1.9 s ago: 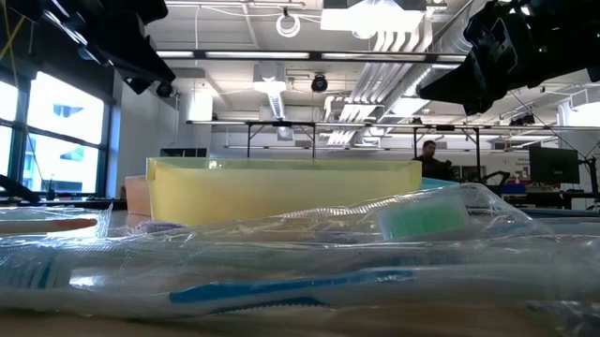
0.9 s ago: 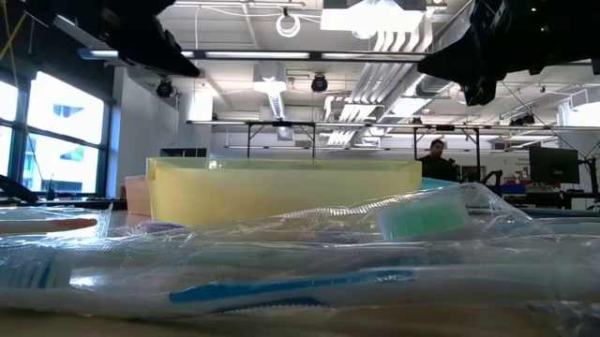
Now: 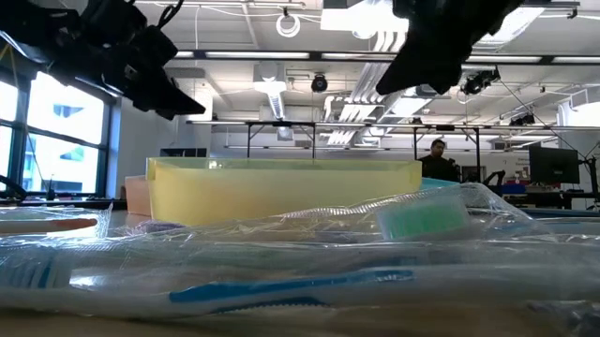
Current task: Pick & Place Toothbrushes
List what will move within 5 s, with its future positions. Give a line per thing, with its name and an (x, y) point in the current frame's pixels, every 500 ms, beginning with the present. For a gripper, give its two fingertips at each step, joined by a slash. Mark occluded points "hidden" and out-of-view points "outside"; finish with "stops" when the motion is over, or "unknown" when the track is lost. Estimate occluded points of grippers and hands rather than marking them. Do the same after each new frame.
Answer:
wrapped blue toothbrush: (492, 238) (492, 238) (492, 238) (492, 238) (492, 238) (492, 238) (492, 238) (492, 238) (492, 238) (481, 173) (470, 109)
robot's left gripper: (203, 109)/(203, 109) (201, 115)/(200, 115) (199, 118)/(199, 118) (198, 120)/(198, 119) (191, 130)/(191, 130) (190, 131)/(189, 131) (189, 132)/(189, 132) stops
robot's right gripper: (380, 90)/(380, 90) (413, 59)/(414, 59) (521, 111)/(521, 111) (546, 81)/(546, 82) (569, 107)/(569, 107) (523, 104)/(525, 119) (510, 117)/(517, 146) outside/(588, 255) (573, 274)/(566, 268) (575, 272)/(574, 271) (583, 185)/(582, 186)

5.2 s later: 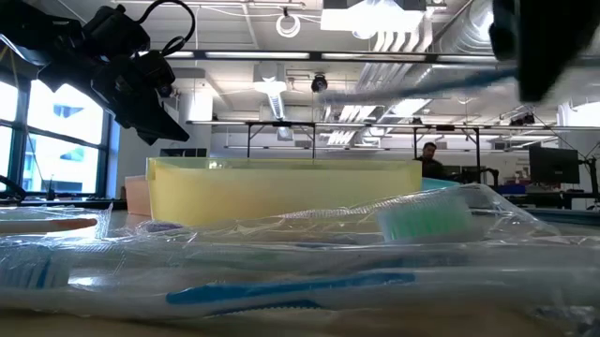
wrapped blue toothbrush: (466, 83) (377, 62) (300, 47) (275, 51) (265, 37) (263, 36) (265, 43) (267, 54) (272, 45) (276, 40) (277, 39)
robot's left gripper: (186, 135)/(186, 135) (195, 125)/(195, 124) (209, 95)/(209, 95) (218, 59)/(218, 58) (220, 45)/(218, 42) (228, 33)/(223, 20) (243, 22)/(239, 8) (264, 14)/outside (264, 15)/(260, 2) (264, 12)/outside (263, 10)/(261, 4)
robot's right gripper: (533, 97)/(532, 99) (360, 30)/(360, 31) (318, 70)/(318, 70) (286, 67)/(286, 67) (275, 54)/(276, 54) (273, 51)/(273, 52) (275, 55)/(275, 55) (273, 67)/(273, 67) (275, 56)/(276, 56) (277, 44)/(278, 45) (277, 43)/(277, 44)

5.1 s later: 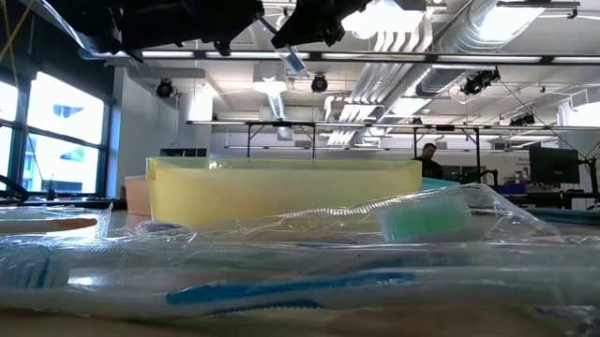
wrapped blue toothbrush: (277, 39) (277, 39) (277, 41) (276, 47) (267, 63) (272, 84) (280, 100) (281, 130) (278, 163) hidden hidden
robot's left gripper: (263, 9)/(261, 5) (263, 11)/(262, 8) (263, 12)/(262, 8) (265, 25)/(264, 22) (268, 52)/(268, 50) (274, 74)/(275, 72) (278, 83)/(279, 82) (291, 115)/(293, 113) (291, 149)/(293, 147) (286, 151)/(295, 148) (285, 150)/(296, 146)
robot's right gripper: (277, 43)/(277, 44) (276, 43)/(277, 44) (276, 42)/(283, 49) (342, 55)/(354, 56) (397, 80)/(397, 80) (388, 96)/(388, 96) (391, 81)/(390, 81) (399, 100)/(399, 101) stops

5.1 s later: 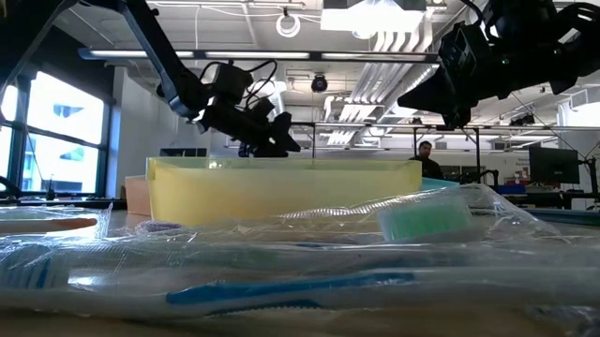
robot's left gripper: (285, 152)/(296, 147) (298, 149)/(301, 146) (279, 120)/(279, 120) (237, 107)/(237, 107) (215, 86)/(215, 86) (208, 91)/(208, 91) (208, 91)/(208, 91) (206, 97)/(206, 97) (206, 98)/(206, 98) (207, 105)/(207, 105) (208, 110)/(208, 110)
robot's right gripper: (399, 102)/(399, 102) (398, 104)/(398, 104) (398, 104)/(398, 104) (393, 76)/(393, 76) (391, 51)/(391, 51) (390, 86)/(391, 87) (459, 118)/(459, 119) (446, 132)/(446, 132) (447, 152)/(447, 152) (472, 205)/(472, 205) (467, 209)/(468, 209)

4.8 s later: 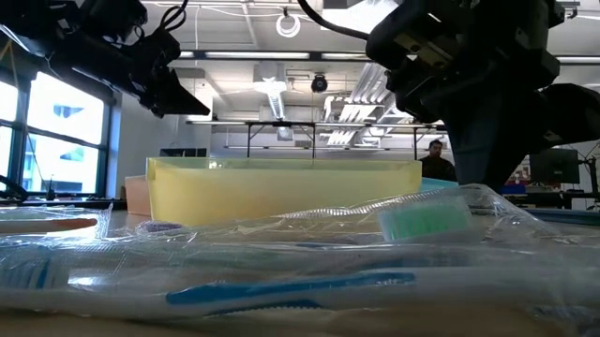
wrapped purple toothbrush: hidden hidden hidden hidden hidden hidden (523, 153) (473, 85) (419, 68) (376, 50) (338, 35)
robot's left gripper: (208, 110)/(208, 110) (208, 110)/(208, 110) (208, 110)/(208, 110) (208, 112)/(208, 112) (208, 112)/(208, 112) (208, 112)/(208, 112) (208, 112)/(208, 112) (208, 112)/(208, 112) (209, 110)/(209, 110) (218, 87)/(218, 87) (224, 51)/(223, 49)
robot's right gripper: (477, 208)/(477, 208) (469, 210)/(470, 210) (445, 204)/(470, 213) (433, 245)/(475, 257) (463, 262)/(481, 266) (545, 238)/(548, 238) (533, 152)/(537, 152) (476, 91)/(478, 92) (432, 76)/(434, 77) (373, 59)/(373, 60) (345, 42)/(345, 43)

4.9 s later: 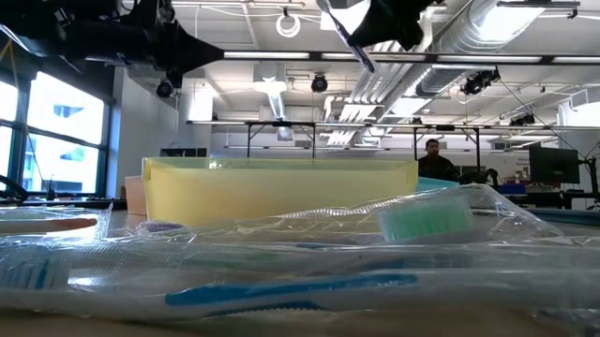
wrapped purple toothbrush: (347, 35) (305, 36) (279, 45) (280, 44) (282, 47) (283, 50) (283, 51) (283, 50) (260, 84) (238, 119) (225, 140)
robot's left gripper: (223, 53)/(223, 53) (230, 31)/(228, 21) (257, 30)/(254, 19) (270, 27)/(266, 16) (270, 26)/(266, 15) (270, 24)/(265, 14) (275, 20)/(272, 13) (274, 18)/(273, 17) (262, 40)/(262, 40) (237, 103)/(237, 103) (226, 126)/(226, 126)
robot's right gripper: (351, 44)/(351, 44) (306, 43)/(307, 43) (281, 52)/(281, 53) (280, 49)/(280, 50) (283, 56)/(284, 57) (285, 59)/(285, 60) (285, 60)/(285, 61) (284, 58)/(286, 62) (309, 54)/(320, 62) (318, 50)/(328, 60) (318, 50)/(328, 60)

